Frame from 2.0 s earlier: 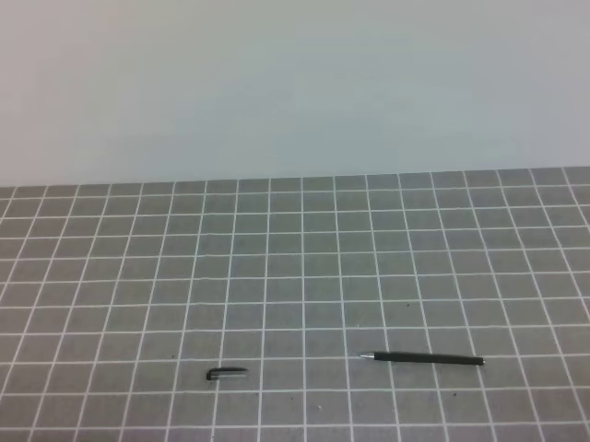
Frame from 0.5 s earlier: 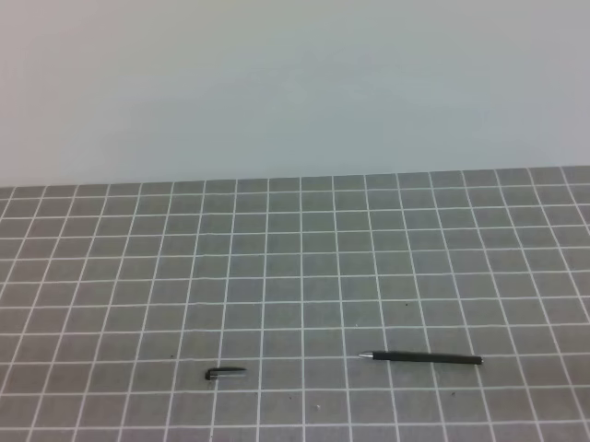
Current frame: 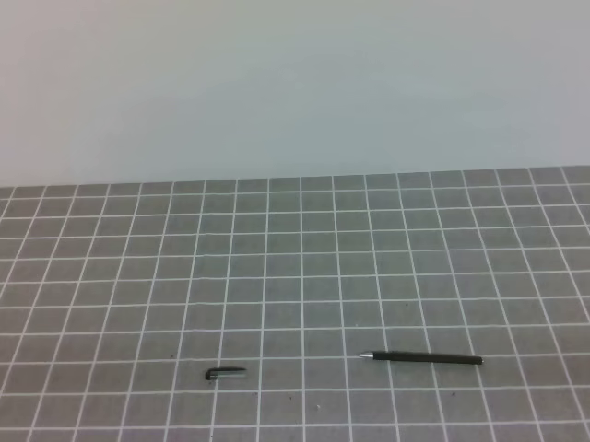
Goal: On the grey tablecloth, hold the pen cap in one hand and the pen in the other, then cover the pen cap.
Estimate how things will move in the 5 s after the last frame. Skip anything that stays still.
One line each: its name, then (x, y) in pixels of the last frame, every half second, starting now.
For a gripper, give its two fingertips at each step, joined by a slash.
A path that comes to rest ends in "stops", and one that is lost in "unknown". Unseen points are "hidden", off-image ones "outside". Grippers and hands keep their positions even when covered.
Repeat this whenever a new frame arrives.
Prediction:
left gripper: outside outside outside outside outside outside (168, 329)/(171, 310) (198, 358)/(202, 339) (207, 372)/(211, 351) (210, 382)/(214, 359) (214, 392)/(218, 367)

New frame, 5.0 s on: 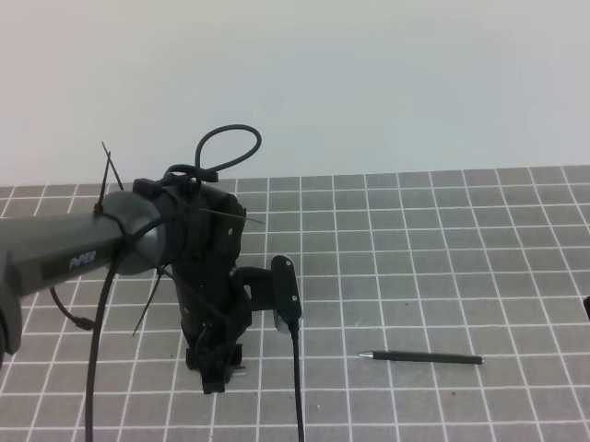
clear pen cap with black clip: (226, 373) hidden hidden hidden (195, 250) (178, 299) (161, 348) (157, 364) (158, 358) stops
left gripper: (214, 392)/(218, 367) (207, 375)/(210, 351) (200, 357)/(203, 335) (195, 328)/(197, 308) (195, 283)/(191, 263) (176, 316)/(170, 293) (165, 365)/(156, 340) (164, 380)/(154, 356) (166, 374)/(156, 349) stops
right gripper: outside outside outside outside (586, 412)/(548, 398) (564, 410)/(528, 390) (521, 399)/(495, 385) (494, 386)/(471, 372) (492, 383)/(470, 370) (487, 382)/(465, 364) (488, 387)/(467, 362)

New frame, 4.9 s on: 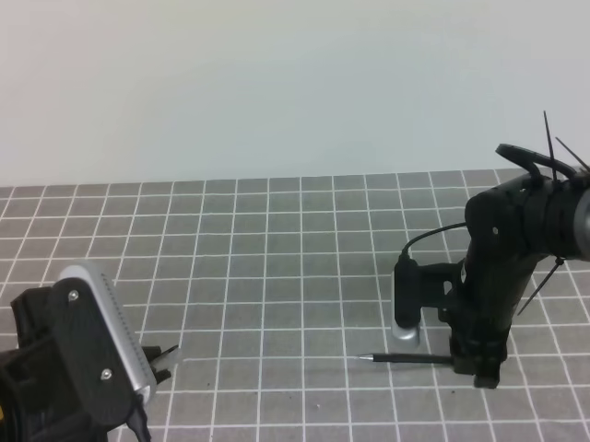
black pen: (419, 359) (427, 356) (431, 351) (381, 296) (396, 374) (324, 436) hidden (205, 440) (204, 440) (199, 440) (196, 440)
clear pen cap with black clip: (161, 358) (161, 357) (161, 356) (153, 364) (143, 343) (141, 410) (152, 422) (154, 402) (158, 405) (161, 418) (160, 420)
left gripper: (170, 374)/(159, 349) (170, 374)/(159, 349) (170, 373)/(159, 347) (153, 379)/(151, 354) (140, 357)/(143, 331) (137, 420)/(142, 393) (147, 431)/(154, 404) (148, 411)/(154, 383) (151, 414)/(157, 385) (155, 426)/(161, 397) (153, 429)/(161, 400)
right gripper: (487, 387)/(466, 363) (494, 389)/(471, 361) (498, 369)/(478, 355) (426, 336)/(408, 313) (452, 424)/(437, 403) outside outside outside outside outside outside

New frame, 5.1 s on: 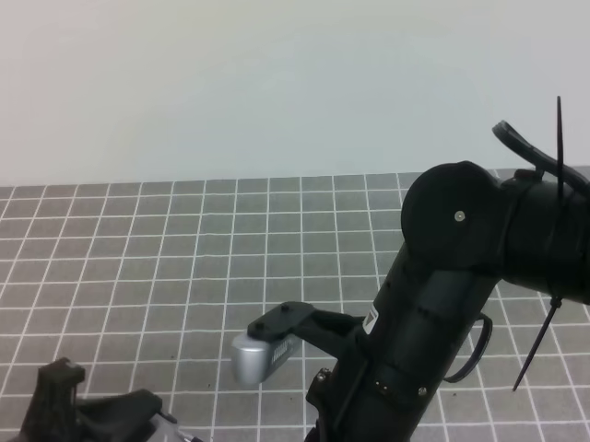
black pen: (195, 440) hidden hidden hidden hidden hidden (180, 440) (193, 435) (216, 425) (271, 326) (307, 331)
clear pen cap with black clip: (159, 421) (162, 429) (164, 431) (162, 431) (159, 429) (159, 427) (159, 426) (164, 411) (172, 386) (242, 282) (292, 287)
left gripper: (153, 429)/(160, 401) (157, 439)/(164, 412) (158, 440)/(166, 413) (157, 440)/(164, 413) (153, 437)/(161, 409) (152, 435)/(160, 407) (151, 433)/(158, 405) (158, 427)/(159, 388) (171, 419)/(162, 362) (164, 391)/(153, 358) (144, 358)/(134, 339)
right gripper: outside outside outside outside outside outside outside outside (261, 440)/(249, 437) (301, 381)/(289, 362) (323, 378)/(311, 366)

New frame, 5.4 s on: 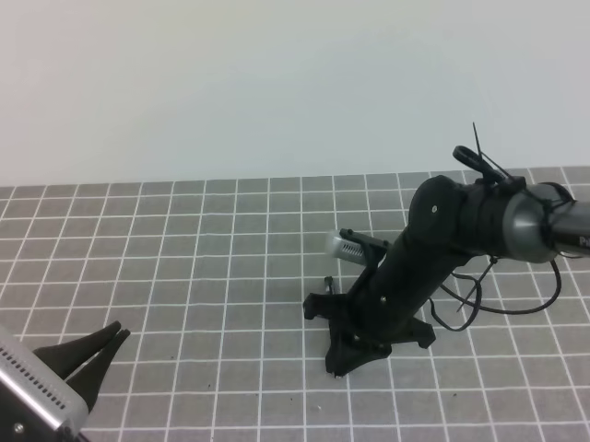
left gripper: (128, 331)/(119, 323) (108, 316)/(98, 308) (87, 299)/(77, 293) (79, 292)/(67, 285) (73, 306)/(61, 299) (69, 320)/(57, 315) (76, 325)/(63, 321) (81, 326)/(68, 322) (83, 327)/(70, 324) (82, 328)/(70, 325) (71, 324)/(58, 321)
right gripper: (340, 376)/(328, 368) (353, 363)/(329, 358) (358, 327)/(336, 307) (439, 384)/(414, 340) (509, 438)/(489, 402) (537, 425)/(526, 404) outside outside outside outside outside

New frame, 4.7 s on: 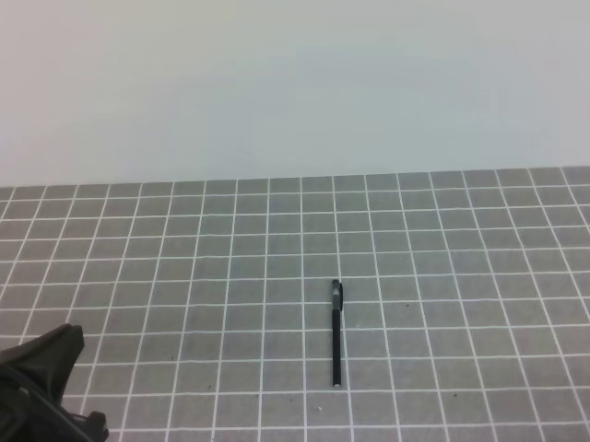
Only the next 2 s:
left gripper: (82, 328)/(69, 325) (46, 316)/(34, 313) outside outside outside

